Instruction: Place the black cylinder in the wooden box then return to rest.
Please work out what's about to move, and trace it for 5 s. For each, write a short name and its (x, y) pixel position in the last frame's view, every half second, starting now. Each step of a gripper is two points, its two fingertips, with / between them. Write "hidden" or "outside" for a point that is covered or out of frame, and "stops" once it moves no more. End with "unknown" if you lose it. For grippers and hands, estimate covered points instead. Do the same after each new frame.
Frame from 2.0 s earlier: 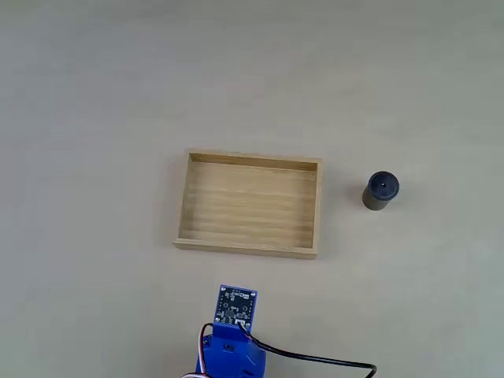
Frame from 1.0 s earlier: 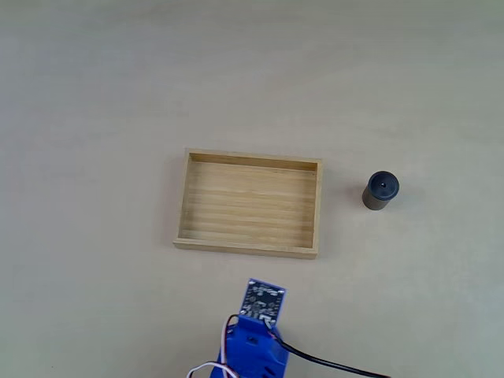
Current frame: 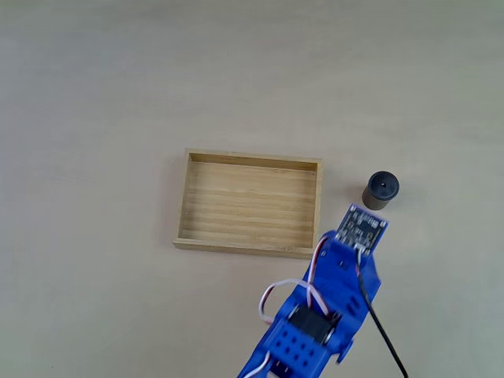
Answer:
blue robot gripper: (332, 232)/(367, 249) (341, 200)/(379, 216) (350, 195)/(389, 212) (359, 191)/(398, 207) (365, 183)/(404, 201) (364, 176)/(403, 193) (365, 179)/(399, 193) (367, 181)/(395, 194) (369, 171)/(398, 183) (371, 161)/(402, 173) (322, 168)/(354, 177)

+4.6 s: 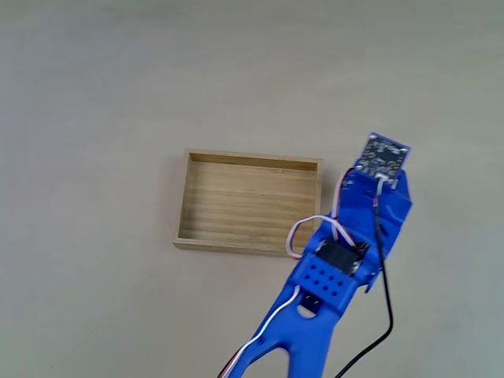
blue robot gripper: (372, 159)/(403, 171) (309, 170)/(341, 178) (247, 181)/(280, 186) (244, 186)/(274, 190) (240, 192)/(269, 195) (242, 189)/(271, 192) (242, 191)/(271, 194) (239, 190)/(271, 194) (226, 189)/(271, 193) (221, 192)/(273, 195) (226, 216)/(272, 219)

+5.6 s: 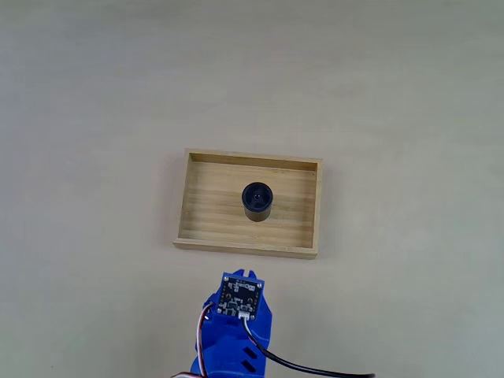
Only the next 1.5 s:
blue robot gripper: (243, 269)/(251, 271) (234, 294)/(243, 295) (234, 306)/(243, 307) (235, 317)/(243, 319)

